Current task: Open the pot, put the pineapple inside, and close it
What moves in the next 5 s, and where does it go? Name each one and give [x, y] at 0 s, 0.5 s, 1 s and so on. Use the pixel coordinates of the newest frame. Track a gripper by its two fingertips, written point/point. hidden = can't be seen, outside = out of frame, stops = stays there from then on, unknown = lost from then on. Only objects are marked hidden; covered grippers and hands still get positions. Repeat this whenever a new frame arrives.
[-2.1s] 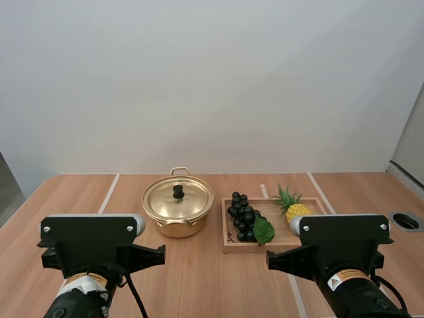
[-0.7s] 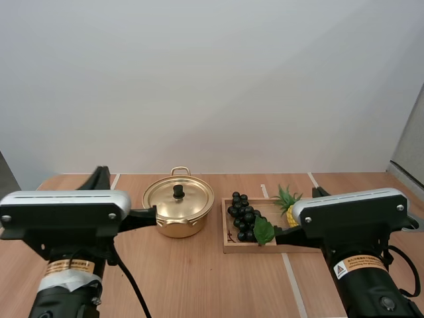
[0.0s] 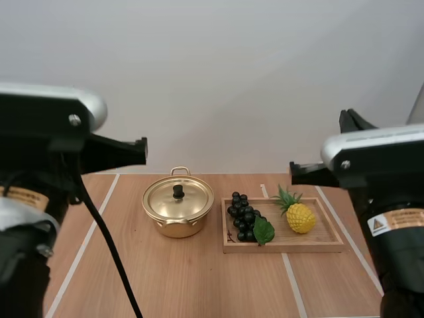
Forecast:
gold pot lid: [178, 197] [178, 197] [178, 197] [178, 197] [178, 197] [178, 197] [178, 197] [178, 197] [179, 185] [179, 168] [180, 152]
robot's left gripper: [76, 92]/[76, 92] outside [118, 10]/[118, 10] [150, 82]/[150, 82] [156, 157]/[166, 159] [165, 176]/[184, 177] [170, 191]/[188, 194] [168, 186]/[186, 190] [172, 191]/[189, 195] [177, 192]/[186, 194] [178, 143]/[186, 146]
robot's right gripper: [349, 113]/[349, 113] outside [331, 48]/[331, 48] [314, 129]/[314, 129] [306, 165]/[308, 164] [296, 169]/[311, 165] [292, 169]/[306, 165] [287, 168]/[301, 164] stops

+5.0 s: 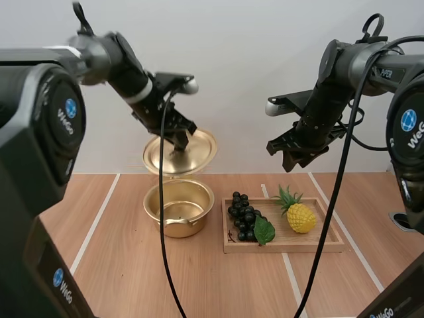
gold pot lid: [180, 152] [171, 74] [162, 27] [158, 26] [158, 26] hidden hidden hidden hidden hidden hidden
toy pineapple: [296, 212] [296, 212] [296, 212] [296, 212] [296, 212] [296, 199] [287, 166] [253, 102] [207, 128] [178, 164] [180, 181]
robot's left gripper: [178, 143]/[186, 146] [164, 25]/[176, 32] [156, 11]/[168, 19] [154, 10]/[166, 19] [154, 10]/[167, 19] [154, 9]/[166, 18] outside outside outside outside outside
robot's right gripper: [285, 168]/[301, 164] [285, 181]/[310, 174] [288, 219]/[312, 212] [291, 222]/[317, 213] [289, 231]/[314, 222] [288, 230]/[311, 222] [287, 191]/[310, 184] [251, 112]/[275, 104] [179, 151]/[200, 141] [176, 186]/[194, 174] [178, 198]/[195, 186]

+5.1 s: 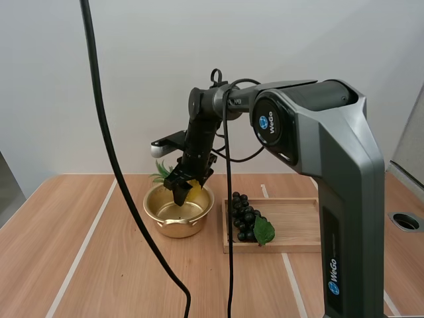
toy pineapple: [180, 185] [179, 197] [180, 200] [180, 201] [182, 209] stops
robot's right gripper: [178, 201]/[195, 189] [177, 217]/[194, 207] [177, 221]/[194, 210] [177, 221]/[194, 210] [177, 221]/[195, 208] [178, 220]/[196, 207] [170, 164]/[189, 150] [199, 116]/[219, 96] [261, 100]/[286, 81] [296, 77]/[330, 62] [309, 56]/[310, 56]

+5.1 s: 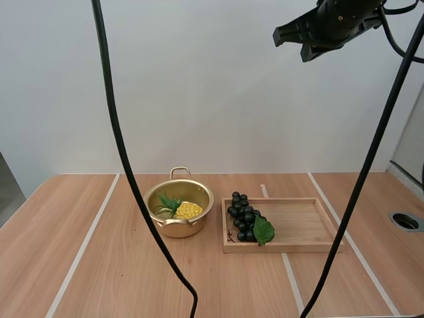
gold pot lid: hidden [148, 28] [165, 96] [169, 146] [172, 165] [175, 185] [178, 197] stops
robot's left gripper: outside outside/[155, 4] [159, 96]/[171, 100] [172, 149]/[182, 151] [174, 175]/[183, 178] [175, 187]/[184, 189] [171, 187]/[188, 192] [169, 186]/[192, 194] [176, 142]/[176, 142] [154, 100]/[154, 100] [137, 140]/[137, 140]
robot's right gripper: [309, 52]/[309, 52] [314, 79]/[314, 79] [309, 133]/[309, 133] [308, 137]/[308, 137] [308, 137]/[308, 137] [308, 137]/[308, 137] [308, 137]/[308, 137] [308, 137]/[308, 137] [309, 129]/[309, 129] [345, 62]/[345, 62] [337, 109]/[337, 109]

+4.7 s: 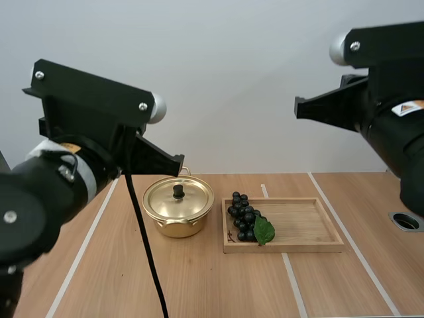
robot's left gripper: [140, 124]/[140, 124] [135, 167]/[135, 167] [121, 163]/[121, 163] [121, 199]/[121, 199] [122, 216]/[122, 216] [116, 229]/[116, 229] [118, 229]/[118, 229] [112, 229]/[112, 229] [124, 228]/[124, 228] [118, 228]/[118, 228] [112, 228]/[112, 228]
robot's right gripper: [348, 85]/[348, 85] [325, 113]/[325, 113] [321, 67]/[321, 67] [314, 176]/[314, 176] [311, 234]/[311, 234] [288, 236]/[288, 236] [320, 234]/[320, 234] [313, 240]/[313, 240] [314, 240]/[314, 240] [314, 240]/[314, 240] [310, 236]/[310, 236]

